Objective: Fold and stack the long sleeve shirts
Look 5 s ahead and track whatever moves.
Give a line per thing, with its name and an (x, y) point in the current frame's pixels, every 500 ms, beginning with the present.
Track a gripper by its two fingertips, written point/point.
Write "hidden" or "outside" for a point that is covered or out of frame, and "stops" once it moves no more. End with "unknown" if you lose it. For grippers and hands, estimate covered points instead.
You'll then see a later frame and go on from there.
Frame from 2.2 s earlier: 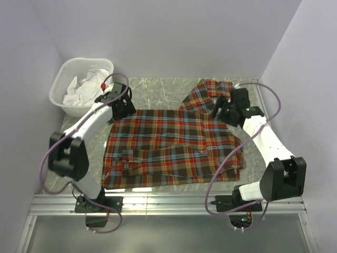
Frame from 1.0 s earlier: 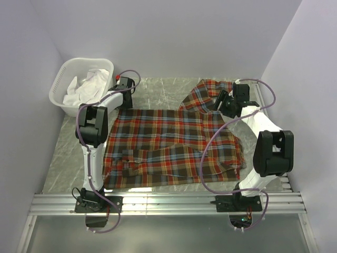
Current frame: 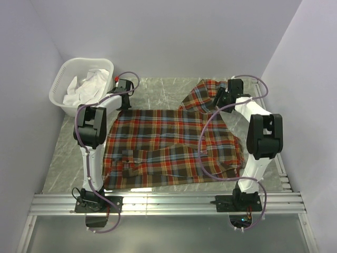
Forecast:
red and brown plaid long sleeve shirt: (175, 141) (175, 141) (175, 141) (175, 141) (176, 140) (177, 139) (177, 139) (178, 137) stops
robot's left gripper: (123, 109)/(123, 109) (122, 110)/(122, 110) (122, 110)/(122, 110) (119, 111)/(119, 111) (113, 104)/(113, 104) (114, 110)/(123, 109) (117, 112)/(129, 111) (125, 108)/(133, 107) (131, 105)/(131, 105) (126, 105)/(131, 105) (122, 104)/(131, 103)
robot's right gripper: (212, 106)/(222, 109) (213, 108)/(221, 111) (210, 109)/(218, 111) (214, 111)/(214, 111) (219, 99)/(219, 99) (218, 104)/(218, 104) (219, 107)/(219, 107) (224, 108)/(224, 108) stops

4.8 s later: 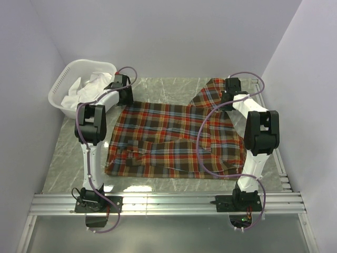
red and brown plaid long sleeve shirt: (179, 135) (179, 135) (179, 135) (179, 136) (179, 136) (179, 136) (179, 135) (179, 140) (179, 143) stops
robot's left gripper: (122, 105)/(131, 104) (125, 103)/(131, 102) (128, 101)/(134, 100) (130, 101)/(134, 100) (132, 101)/(132, 101) (128, 105)/(128, 105) (123, 95)/(123, 95) (119, 107)/(119, 107) (117, 122)/(117, 122) (114, 128)/(116, 127) (108, 123)/(122, 115)
robot's right gripper: (225, 109)/(225, 109) (226, 110)/(226, 110) (226, 110)/(226, 110) (226, 110)/(226, 110) (226, 110)/(226, 110) (226, 108)/(226, 108) (228, 107)/(228, 107) (229, 115)/(229, 115) (227, 126)/(227, 126) (225, 131)/(228, 132) (225, 115)/(235, 121)

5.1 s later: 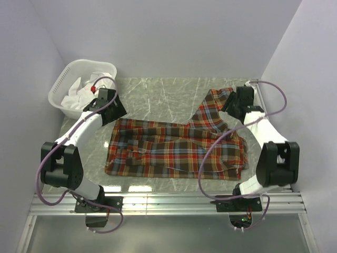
robot's left gripper: (109, 121)/(123, 114) (110, 124)/(125, 118) (113, 125)/(128, 120) (114, 125)/(128, 120) (115, 126)/(129, 121) (115, 126)/(129, 121) (116, 126)/(130, 123) (117, 127)/(131, 124) stops
robot's right gripper: (224, 109)/(235, 114) (216, 95)/(225, 98) (209, 100)/(217, 103) (206, 100)/(210, 101) (209, 98)/(216, 101) (209, 98)/(216, 101) (205, 101)/(211, 104) (206, 104)/(207, 105) (201, 104)/(208, 106) (204, 103)/(208, 104) (201, 103)/(207, 105)

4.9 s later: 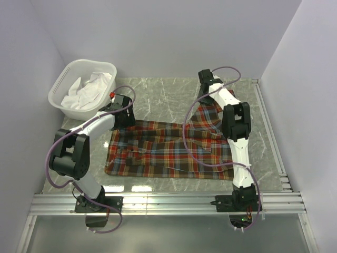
robot's left gripper: (117, 128)/(131, 125) (117, 129)/(132, 126) (117, 129)/(131, 125) (115, 126)/(130, 123) (115, 125)/(130, 122) (116, 125)/(131, 122) (116, 126)/(131, 122) (116, 125)/(131, 122) (117, 119)/(131, 115) (138, 116)/(151, 122) (158, 128)/(165, 140)
robot's right gripper: (201, 103)/(207, 105) (201, 104)/(203, 105) (200, 102)/(200, 102) (202, 127)/(205, 129) (192, 122)/(201, 120) (171, 128)/(178, 121) (175, 130)/(175, 130) (172, 111)/(172, 111) (174, 138)/(174, 138) (172, 134)/(172, 134) (169, 134)/(169, 134)

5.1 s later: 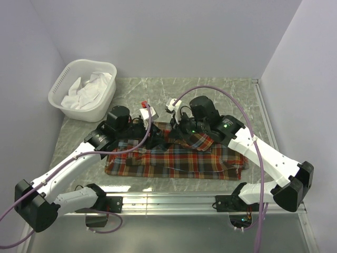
robot's left gripper: (161, 131)/(165, 141) (165, 141)/(165, 141) (165, 162)/(165, 162) (173, 177)/(173, 177) (175, 145)/(175, 145) (159, 128)/(159, 128) (144, 130)/(144, 130) (138, 136)/(138, 136) (134, 135)/(134, 135) (122, 135)/(136, 132) (133, 130)/(145, 126)
robot's right gripper: (168, 135)/(168, 135) (170, 134)/(174, 127) (194, 109)/(202, 107) (194, 133)/(202, 133) (198, 133)/(205, 133) (202, 134)/(209, 134) (203, 135)/(210, 135) (203, 137)/(210, 137) (202, 139)/(210, 139) (199, 139)/(206, 140) (189, 136)/(195, 137)

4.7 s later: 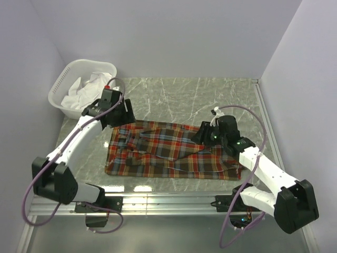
robot's left gripper: (123, 124)/(136, 121) (135, 138)/(146, 134) (136, 141)/(147, 136) (169, 134)/(178, 136) (179, 159)/(181, 160) (178, 162)/(180, 162) (177, 161)/(182, 163) (167, 142)/(179, 143) (133, 121)/(139, 118) (126, 122)/(130, 120) (120, 112)/(133, 107)
robot's right gripper: (191, 138)/(198, 139) (195, 132)/(200, 135) (217, 136)/(220, 142) (199, 134)/(202, 137) (190, 148)/(191, 149) (205, 144)/(206, 146) (222, 140)/(224, 143) (223, 132)/(225, 134) (220, 131)/(222, 133) (227, 135)/(229, 138) (233, 126)/(238, 130)

